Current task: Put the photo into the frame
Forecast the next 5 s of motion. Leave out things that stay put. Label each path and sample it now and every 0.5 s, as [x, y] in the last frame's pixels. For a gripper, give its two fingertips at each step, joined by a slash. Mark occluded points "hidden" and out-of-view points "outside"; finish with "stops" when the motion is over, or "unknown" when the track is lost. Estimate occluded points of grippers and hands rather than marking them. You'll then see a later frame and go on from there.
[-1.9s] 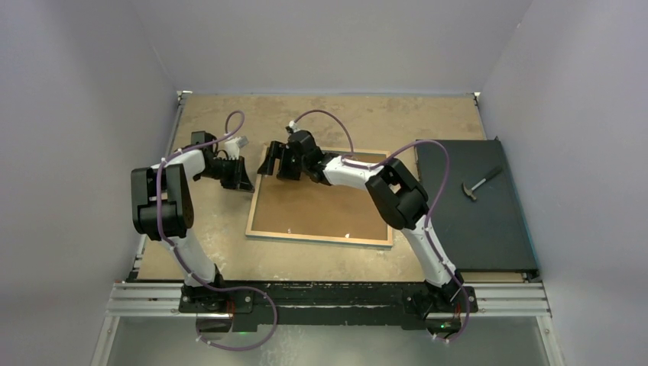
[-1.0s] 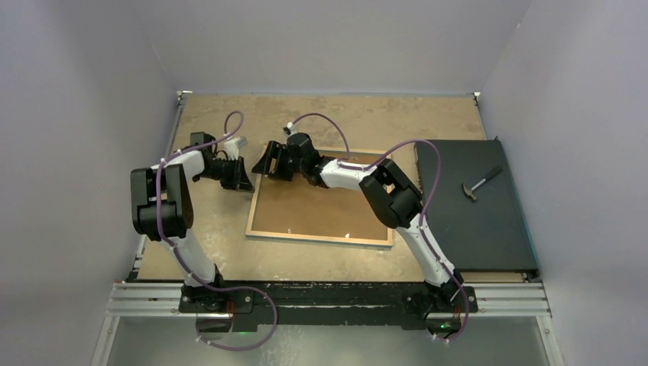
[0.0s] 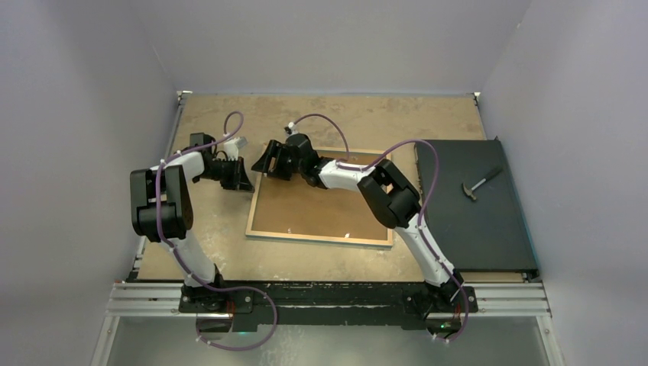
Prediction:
wooden picture frame: [323, 193] [323, 193] [323, 193] [323, 193] [323, 193] [323, 192] [321, 185] [312, 177] [310, 181] [311, 181] [317, 187]
robot's left gripper: [254, 190]/[255, 190] [254, 190]/[255, 190] [254, 190]/[255, 190] [254, 190]/[255, 190] [248, 192]/[249, 192] [244, 198]/[246, 198] [253, 202]/[254, 203] [263, 235]/[266, 237] [236, 158]/[242, 162] [236, 167]/[239, 168] [251, 191]/[253, 192]
robot's right gripper: [253, 169]/[267, 174] [254, 169]/[268, 173] [251, 172]/[264, 173] [250, 173]/[264, 174] [295, 136]/[316, 142] [373, 169]/[397, 180] [358, 150]/[380, 159] [322, 125]/[345, 130] [328, 125]/[354, 132] [345, 196]/[368, 205] [345, 187]/[366, 198]

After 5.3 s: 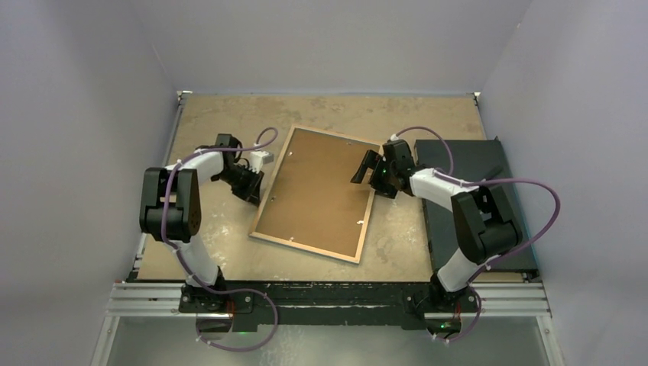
robot's right gripper: [352, 180]/[374, 191] [332, 168]/[354, 175] [282, 187]/[298, 191] [269, 193]/[281, 197] [265, 193]/[276, 197] [263, 193]/[273, 196] [262, 193]/[271, 196] [262, 194]/[269, 196] [260, 195]/[268, 197] [256, 194]/[268, 197] [277, 154]/[295, 160]

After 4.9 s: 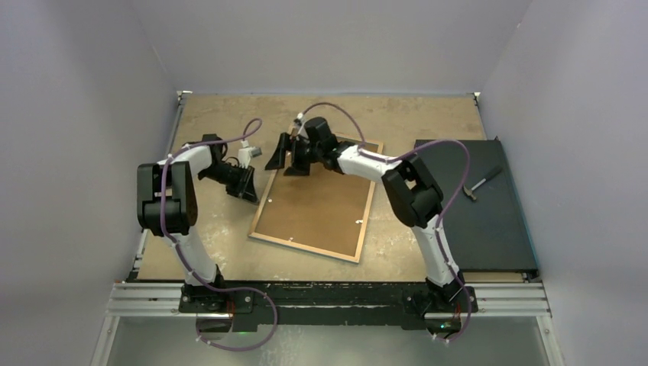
robot's left gripper: [257, 202]/[259, 202] [258, 170]/[262, 171] [272, 169]/[275, 169] stops
robot's right gripper: [267, 168]/[284, 173] [290, 150]/[307, 155] [287, 152]/[302, 157] [281, 147]/[294, 153] [280, 146]/[292, 153] [278, 145]/[288, 152] [277, 146]/[287, 153] [279, 145]/[291, 151] [280, 147]/[291, 151] [276, 149]/[287, 153] [274, 152]/[284, 154]

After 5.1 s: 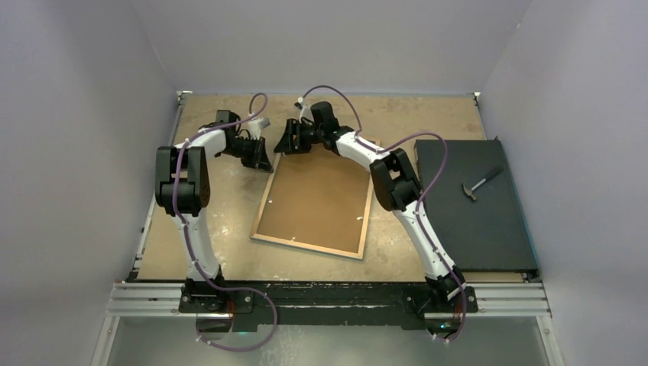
wooden picture frame: [320, 190] [319, 191] [320, 192] [317, 197] [314, 201] [313, 202] [313, 202] [315, 201] stops
robot's left gripper: [273, 170]/[274, 171] [258, 177]/[260, 178] [262, 201]/[264, 203] [270, 210]/[271, 212] [282, 240]/[285, 243] [233, 155]/[238, 158] [234, 175]/[237, 175] [240, 190]/[242, 190] [238, 200]/[241, 200] [240, 178]/[245, 179] [250, 184]/[252, 184]
robot's right gripper: [274, 153]/[283, 154] [279, 152]/[298, 154] [359, 144]/[381, 156] [329, 131]/[350, 140] [288, 138]/[308, 142] [309, 130]/[332, 136] [355, 205]/[380, 213] [357, 209]/[381, 219] [366, 192]/[391, 202] [333, 157]/[358, 165] [279, 163]/[300, 168]

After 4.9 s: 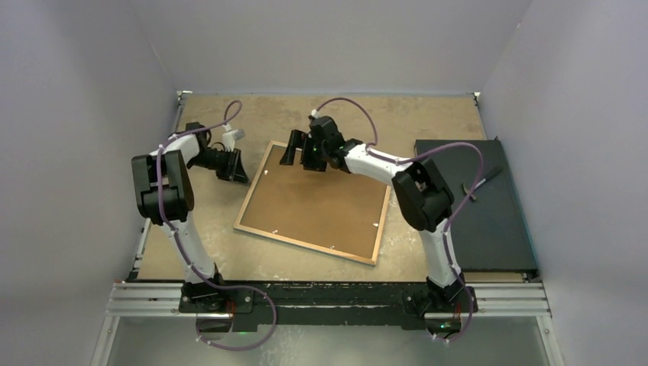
robot's left gripper: [249, 182]/[251, 182] [252, 185]/[253, 185] [252, 185]/[253, 185] [252, 185]/[253, 185] [252, 185]/[253, 185] [252, 185]/[253, 185] [252, 185]/[253, 185] [252, 185]/[253, 185] [252, 185]/[253, 185] [252, 186]/[252, 186] [239, 172]/[243, 173]
robot's right gripper: [283, 162]/[304, 167] [264, 165]/[280, 170] [256, 168]/[268, 173] [255, 169]/[267, 174] [256, 168]/[269, 172] [260, 165]/[274, 169] [260, 166]/[272, 169] [256, 167]/[267, 170] [254, 168]/[264, 172] [251, 167]/[263, 172] [279, 178]/[298, 170]

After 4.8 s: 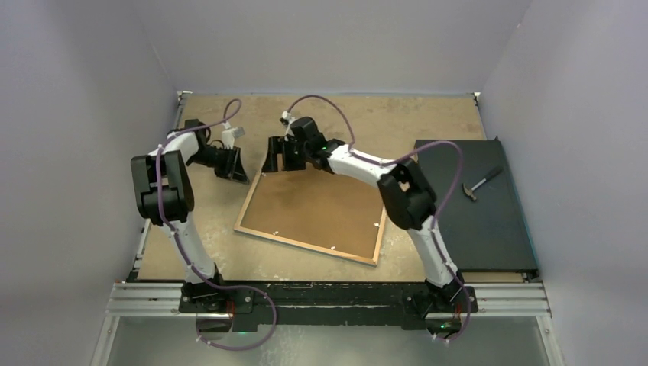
wooden picture frame: [318, 199] [318, 199] [318, 200] [320, 201] [323, 199] [306, 191] [304, 190] [301, 188] [298, 185] [295, 180] [307, 145]
robot's left gripper: [246, 181]/[249, 181] [232, 166]/[237, 168] [232, 183]/[236, 186] [230, 198]/[234, 203] [232, 200]/[234, 212] [251, 192]/[248, 204] [254, 187]/[252, 193] [253, 183]/[251, 190] [251, 180]/[250, 186] [251, 165]/[250, 180] [230, 123]/[245, 155]
robot's right gripper: [264, 169]/[282, 168] [287, 233]/[300, 219] [295, 251]/[303, 240] [299, 246]/[299, 245] [293, 229]/[293, 228] [276, 209]/[276, 209] [270, 205]/[272, 203] [274, 199]/[290, 174] [279, 212]/[291, 189] [288, 196]/[291, 189] [298, 149]/[303, 144]

